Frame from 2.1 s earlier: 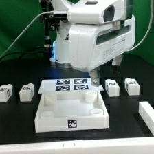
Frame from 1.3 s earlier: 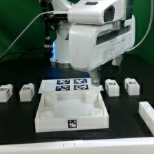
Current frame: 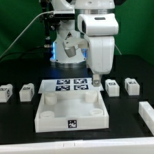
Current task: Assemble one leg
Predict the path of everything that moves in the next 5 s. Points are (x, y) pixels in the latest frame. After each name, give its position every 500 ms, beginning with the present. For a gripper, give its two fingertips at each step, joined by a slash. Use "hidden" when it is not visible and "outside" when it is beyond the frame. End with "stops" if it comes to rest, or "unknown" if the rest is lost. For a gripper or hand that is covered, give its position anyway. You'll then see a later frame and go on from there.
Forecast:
white square tabletop: (72, 111) (72, 111) (72, 111) (72, 112) (73, 113) (74, 114) (107, 123) (110, 124) (114, 125) (115, 125) (115, 125)
gripper: (96, 85)/(91, 76) (74, 97)/(72, 87) (72, 103)/(70, 93) (71, 99)/(70, 97) (71, 99)/(71, 98) (71, 99)/(71, 98) (96, 106)/(96, 105) (107, 109)/(106, 108) (107, 112)/(105, 106) (108, 115)/(103, 103) (108, 115)/(103, 103)

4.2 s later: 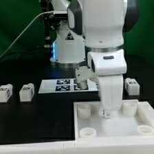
gripper: (108, 115)/(103, 103) (108, 115)/(103, 103) (107, 115)/(103, 103) (120, 98)/(125, 87) (119, 96)/(139, 88) (129, 91)/(150, 85) (129, 88)/(151, 84) (130, 88)/(151, 85) (130, 87)/(150, 83) (127, 86)/(147, 83) (132, 85)/(141, 84)

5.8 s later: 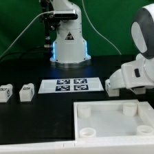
white table leg with tags: (136, 86) (133, 71) (134, 57) (134, 59) (138, 67) (142, 79) (146, 91) (147, 107) (148, 114) stops
gripper: (132, 85)/(141, 84) (127, 73)/(137, 70) (127, 55)/(138, 53) (127, 57)/(139, 55) (140, 62)/outside (143, 64)/outside (139, 89)/(153, 86) (138, 103)/(152, 100) (139, 109)/(153, 106) (139, 110)/(153, 107) (134, 111)/outside

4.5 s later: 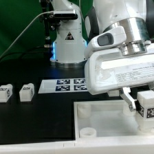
white table leg with tags: (147, 114) (147, 113) (147, 113) (147, 113) (147, 113) (147, 113) (147, 113) (146, 113) (146, 113) (144, 114) (142, 114)
gripper: (139, 110)/(153, 107) (134, 111)/outside (131, 112)/outside (130, 112)/outside (127, 94)/outside (132, 94)/outside (132, 103)/outside (141, 106)/outside (141, 105)/outside (135, 106)/(152, 107) (132, 105)/(144, 109)

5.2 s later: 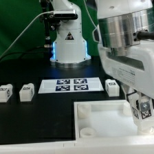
white table leg with tags: (142, 114) (149, 113) (149, 113) (149, 113) (148, 113) stops
gripper: (135, 103)/(143, 108) (148, 101)/(152, 107) (145, 98)/outside (139, 97)/outside (135, 104)/outside (145, 103)/outside (151, 102)/outside (151, 102)/outside (135, 101)/outside (132, 106)/outside (141, 105)/outside

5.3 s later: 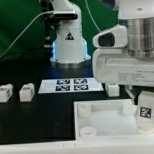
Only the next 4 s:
gripper: (141, 105)/outside (146, 106)/outside (147, 106)/outside (136, 106)/outside (134, 109)/outside (143, 109)/outside (142, 109)/outside (150, 109)/outside (141, 107)/outside

